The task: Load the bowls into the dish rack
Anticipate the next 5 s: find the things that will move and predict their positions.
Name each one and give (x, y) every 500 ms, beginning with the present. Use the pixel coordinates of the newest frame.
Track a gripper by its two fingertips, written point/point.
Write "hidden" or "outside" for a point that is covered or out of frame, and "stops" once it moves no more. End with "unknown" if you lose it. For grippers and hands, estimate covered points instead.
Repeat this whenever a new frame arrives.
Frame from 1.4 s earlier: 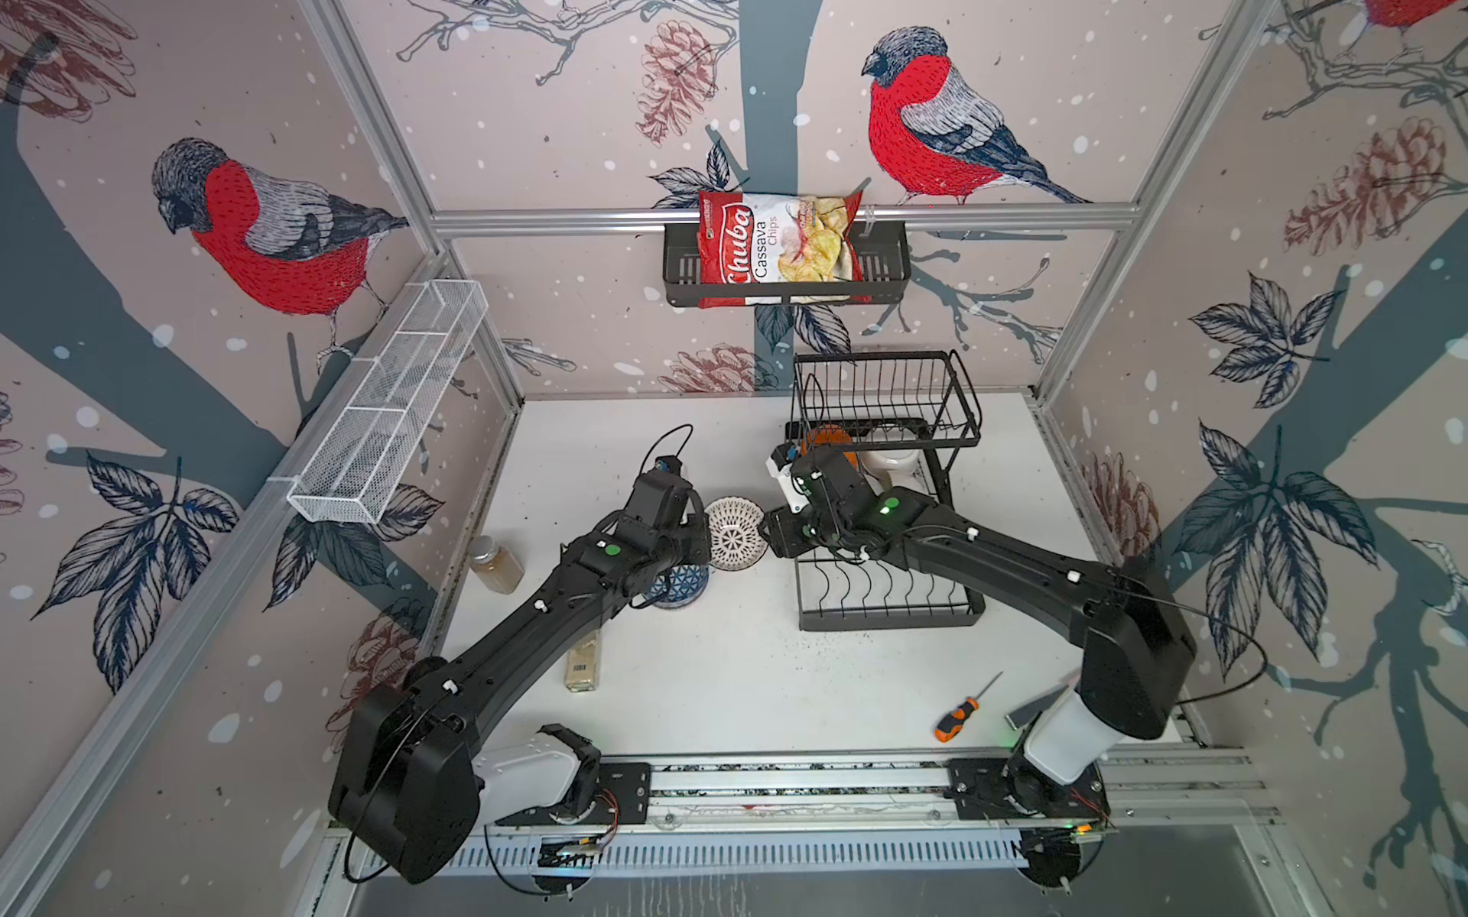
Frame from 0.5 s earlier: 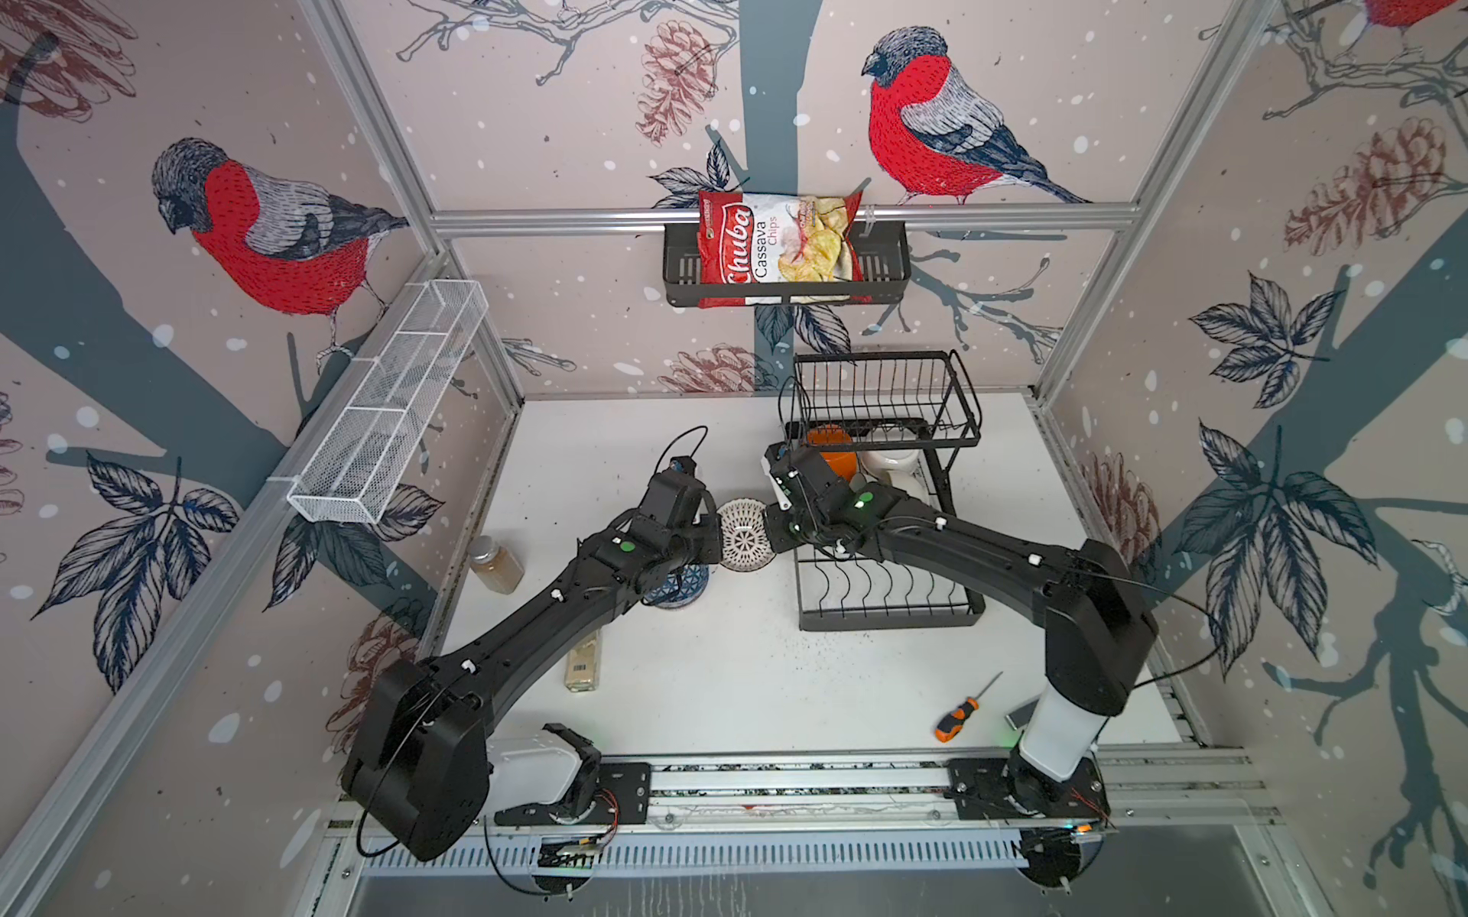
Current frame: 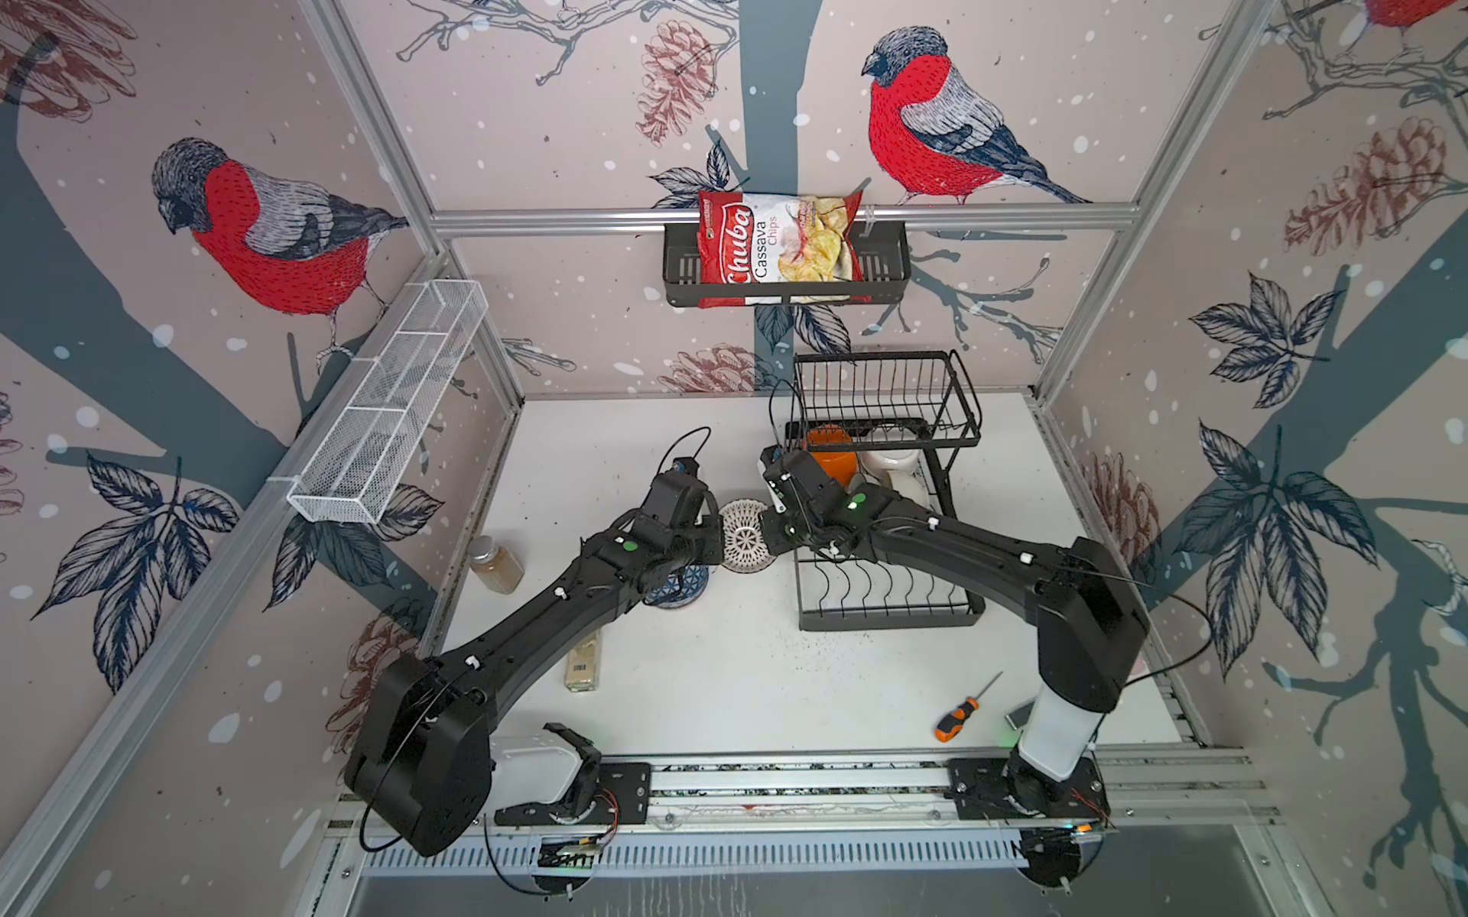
white lattice-patterned bowl: (745, 534) hidden hidden hidden hidden hidden (840, 504) stops
robot's left gripper: (711, 531)/(714, 531) (690, 524)/(741, 522) (683, 526)/(736, 525) (675, 529)/(729, 527) (664, 534)/(716, 530) (657, 537)/(709, 532) stops
robot's right gripper: (769, 523)/(773, 522) (808, 510)/(812, 509) (843, 509)/(847, 508) (863, 509)/(867, 508) (863, 508)/(868, 508) (855, 502)/(859, 502) stops

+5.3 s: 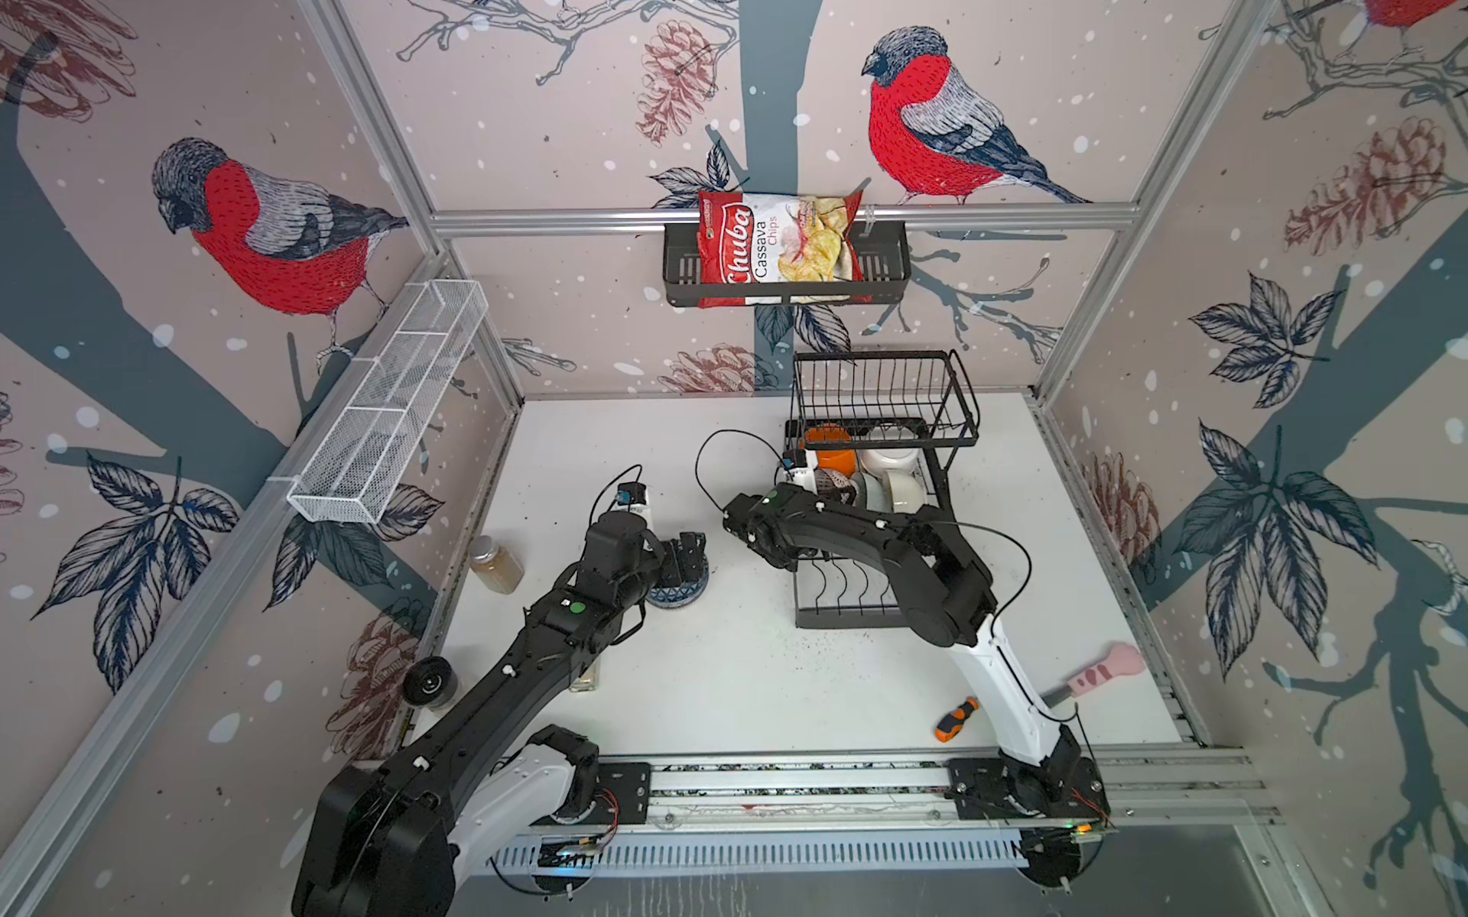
robot's left gripper: (650, 542)/(702, 538) (651, 543)/(702, 539) (651, 544)/(702, 539) (650, 543)/(702, 539) (649, 544)/(701, 540) (646, 545)/(698, 539) (643, 545)/(696, 539) (637, 547)/(691, 539) (625, 557)/(680, 545) (614, 569)/(669, 555) (616, 584)/(659, 573)
robot's right gripper: (847, 492)/(850, 492) (842, 493)/(845, 492) (829, 500)/(841, 497) (823, 502)/(845, 498) (819, 501)/(846, 495) (808, 501)/(841, 495) (815, 520)/(847, 513) (806, 517)/(840, 509) (791, 525)/(827, 512) (794, 516)/(830, 504) (803, 508)/(840, 497)

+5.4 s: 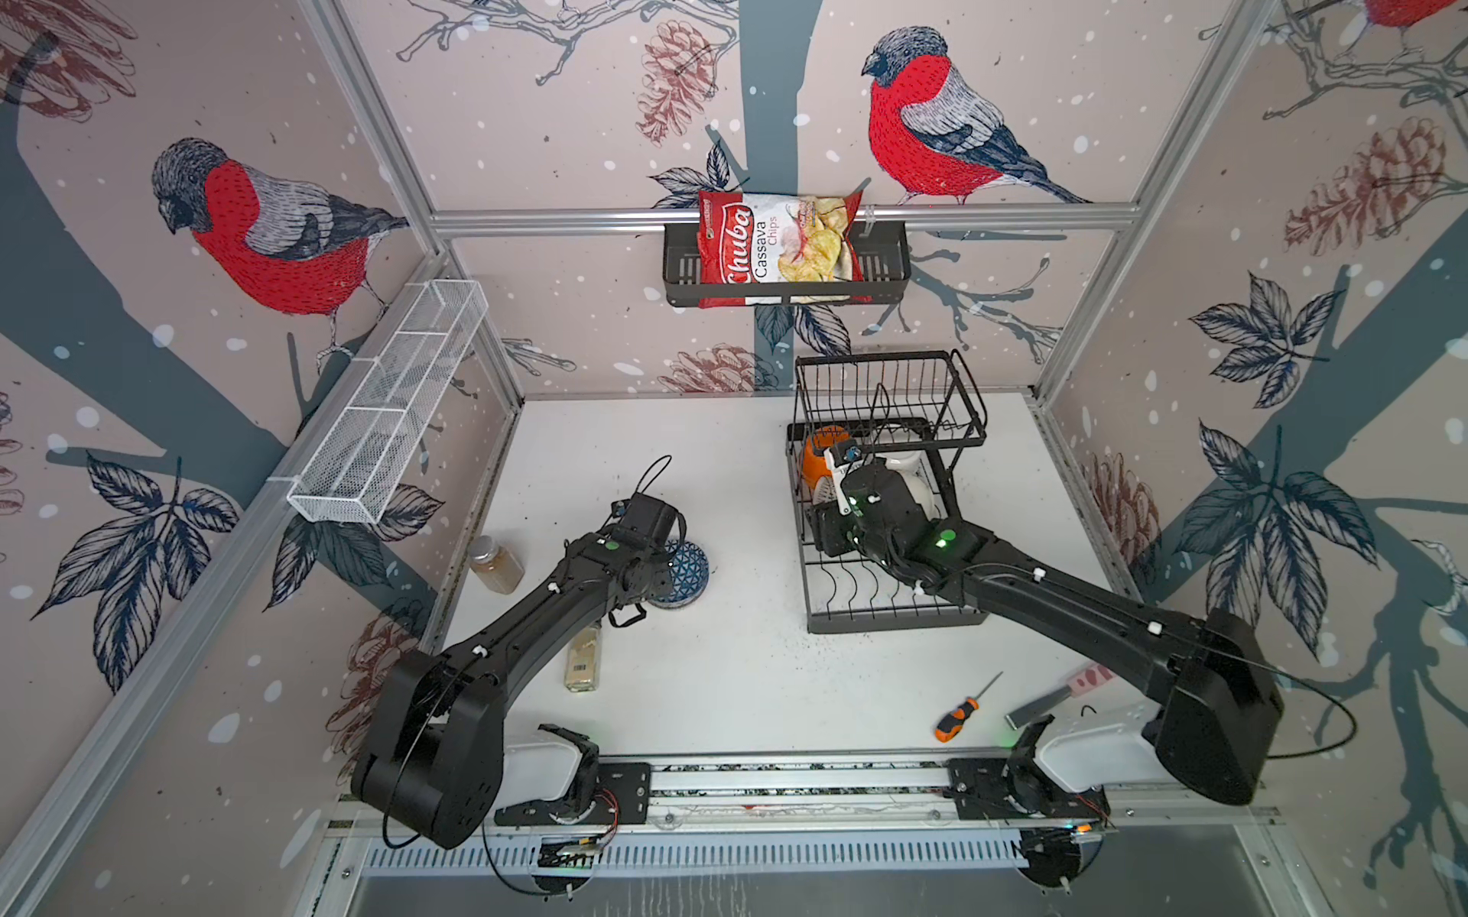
blue patterned bowl: (677, 578) (682, 575) (686, 573) (691, 571) (707, 562) (722, 553) (735, 547) (744, 546) (746, 546) (765, 542) (806, 547)
robot's left gripper: (626, 585)/(655, 578) (641, 582)/(649, 580) (648, 572)/(651, 572) (652, 569)/(655, 568) (659, 560)/(662, 559) (677, 548)/(679, 548) (701, 541)/(704, 541) (709, 538)/(711, 538) (711, 539)/(713, 539) (704, 531)/(743, 530) (701, 530)/(752, 530)
robot's right gripper: (806, 512)/(842, 501) (807, 511)/(842, 500) (806, 512)/(842, 501) (805, 513)/(840, 503) (799, 515)/(835, 504) (779, 516)/(817, 501) (758, 535)/(795, 517) (754, 541)/(785, 526) (765, 531)/(766, 531) (781, 522)/(785, 521) (823, 519)/(827, 518)

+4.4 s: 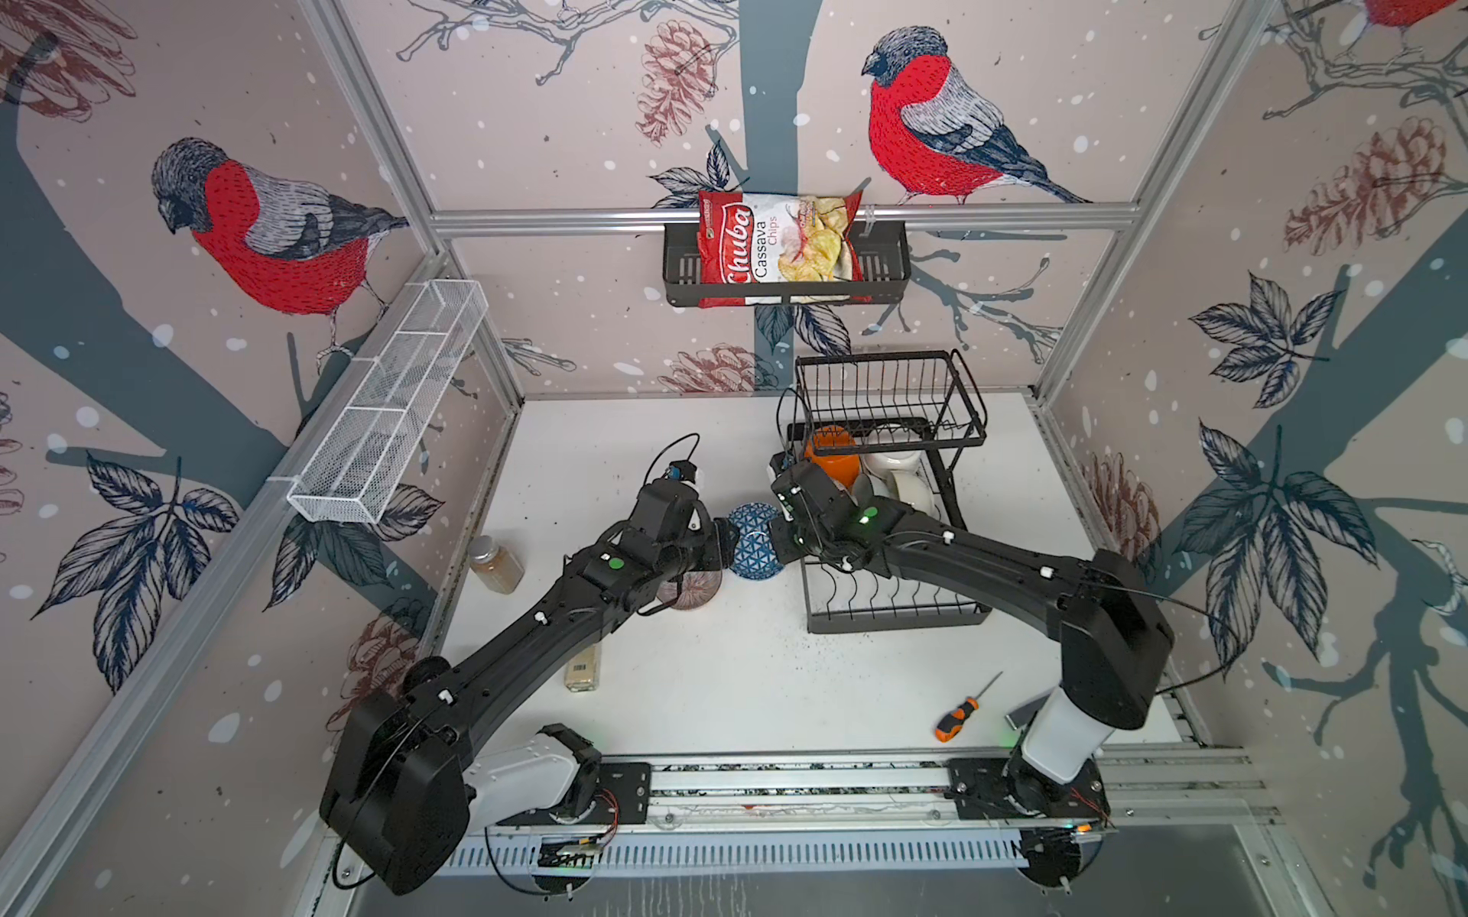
blue patterned bowl: (757, 541) (798, 546) (838, 551) (865, 552) (888, 552) (911, 552) (919, 556) stops
robot's left gripper: (706, 534)/(738, 533) (700, 529)/(752, 529) (704, 530)/(754, 532) (731, 538)/(779, 544) (783, 541)/(819, 551) (800, 554)/(815, 558) stops
robot's right gripper: (777, 527)/(781, 525) (812, 519)/(816, 518) (874, 532)/(878, 531) (937, 537)/(941, 537) (960, 538)/(965, 538) stops

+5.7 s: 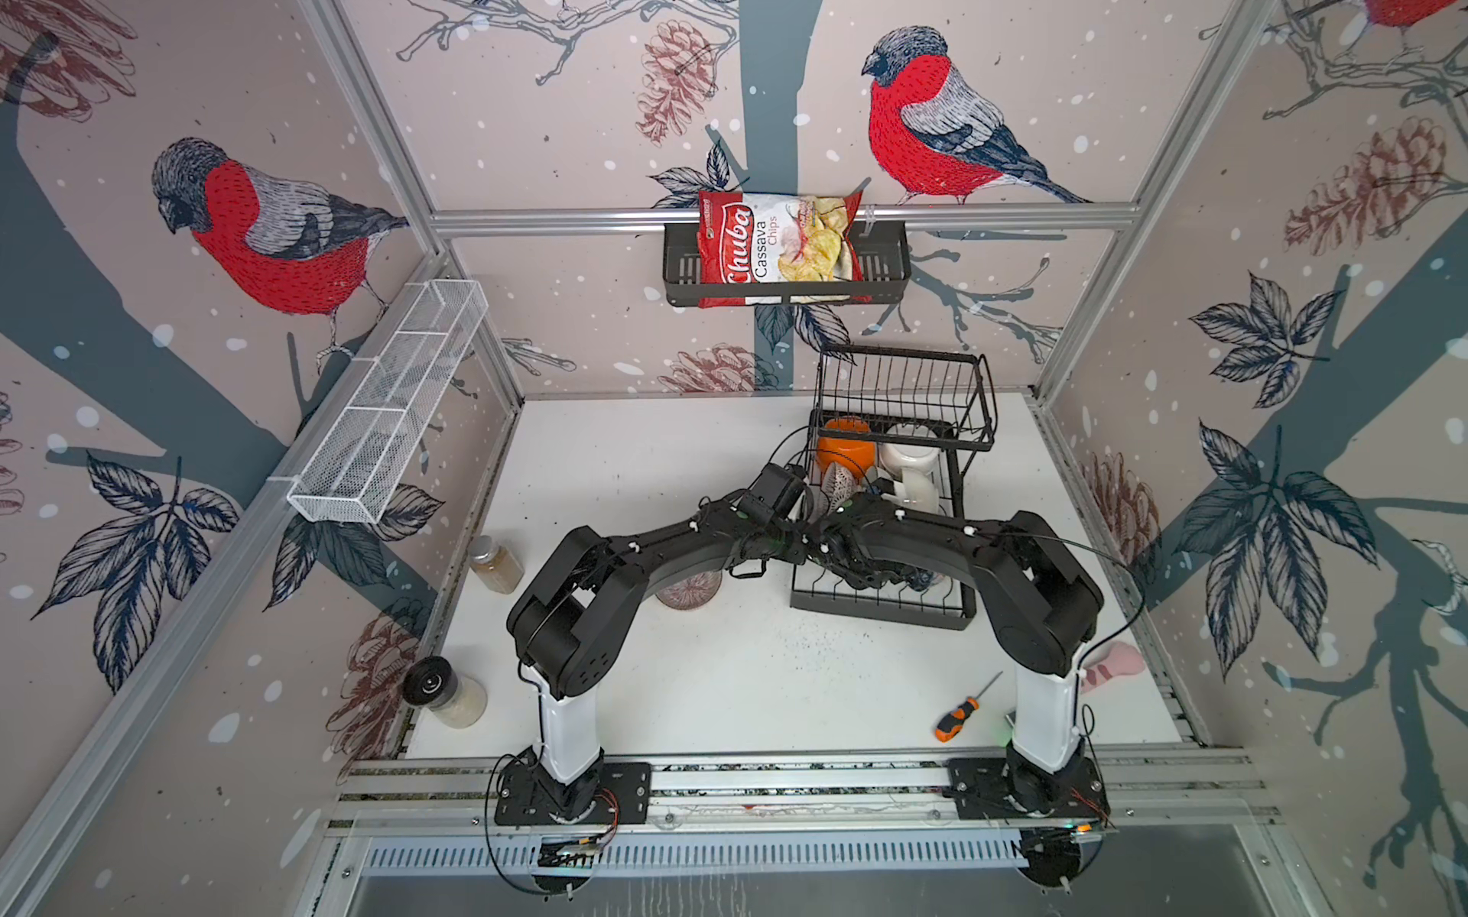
robot's left gripper: (797, 541)/(808, 544) (794, 543)/(807, 546) (779, 532)/(809, 539) (732, 520)/(765, 523) (698, 511)/(734, 512) stops
robot's right gripper: (942, 541)/(945, 540) (925, 543)/(928, 542) (933, 541)/(936, 540) (938, 546)/(941, 545) (932, 542)/(935, 541) (938, 539)/(942, 538) (926, 535)/(929, 533) (919, 534)/(922, 532) (909, 540)/(915, 536) (896, 543)/(910, 534) (882, 536)/(911, 525)

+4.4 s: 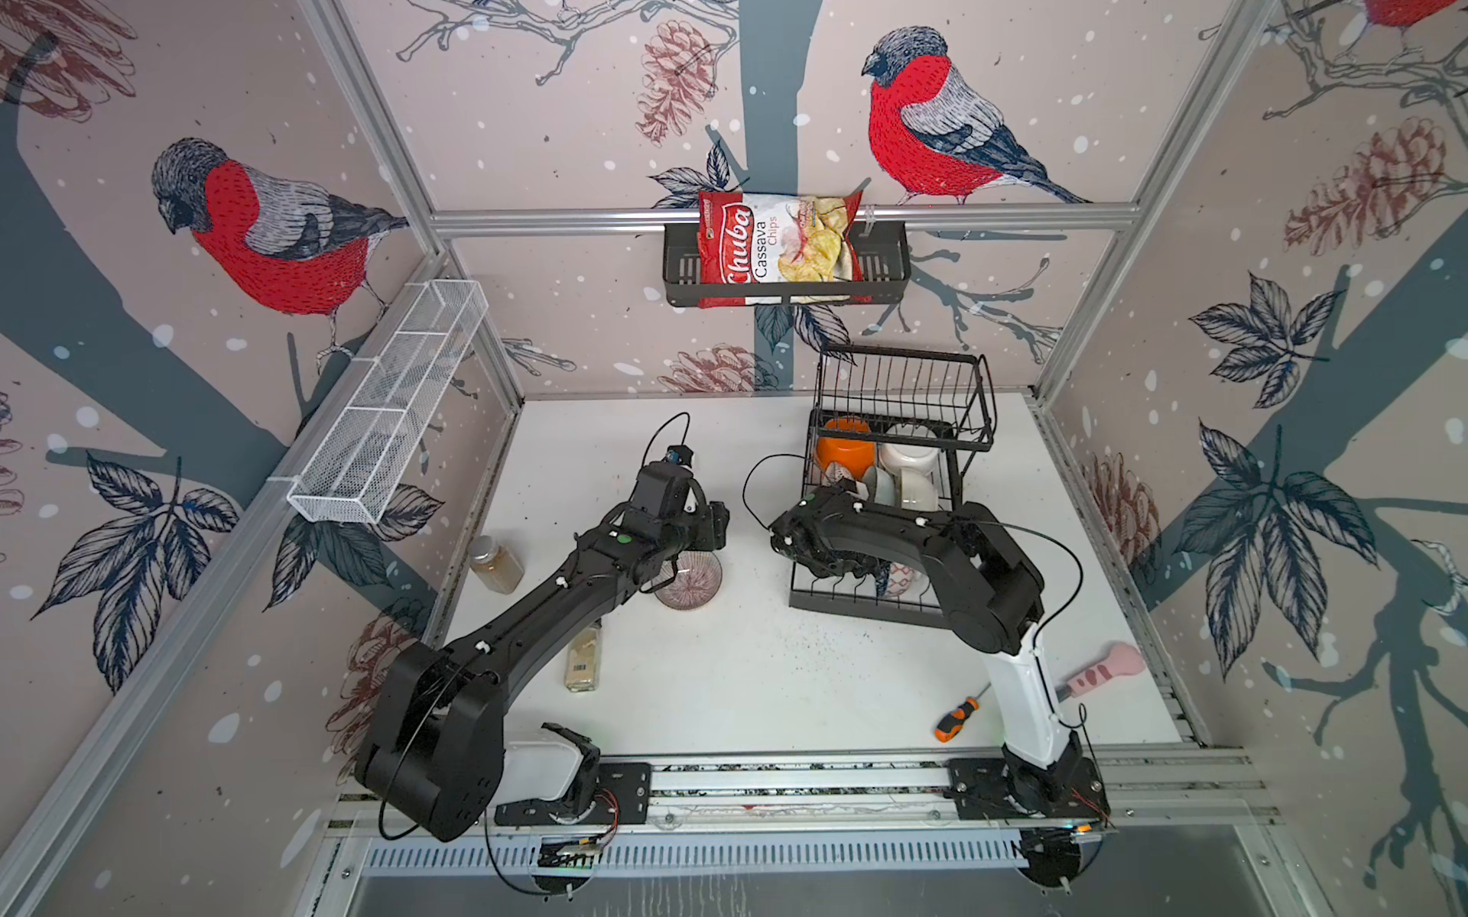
pink bowl: (688, 578) (688, 578) (688, 578) (688, 578) (688, 578) (688, 578) (688, 578) (690, 575) (698, 572) (716, 560) (737, 548)
robot's left gripper: (690, 514)/(727, 515) (690, 514)/(727, 515) (683, 518)/(721, 518) (662, 524)/(702, 520) (637, 546)/(677, 539) (641, 575)/(673, 568) (647, 585)/(669, 580) (657, 584)/(667, 582) (667, 577)/(671, 576) (678, 565)/(682, 564) (708, 544)/(712, 543)
robot's right gripper: (899, 543)/(911, 535) (883, 537)/(911, 526) (873, 523)/(914, 511) (850, 514)/(898, 504) (806, 512)/(853, 502) (779, 509)/(822, 496) (773, 511)/(815, 498) (773, 517)/(814, 504) (770, 519)/(810, 506) (754, 525)/(791, 511) (753, 533)/(780, 522)

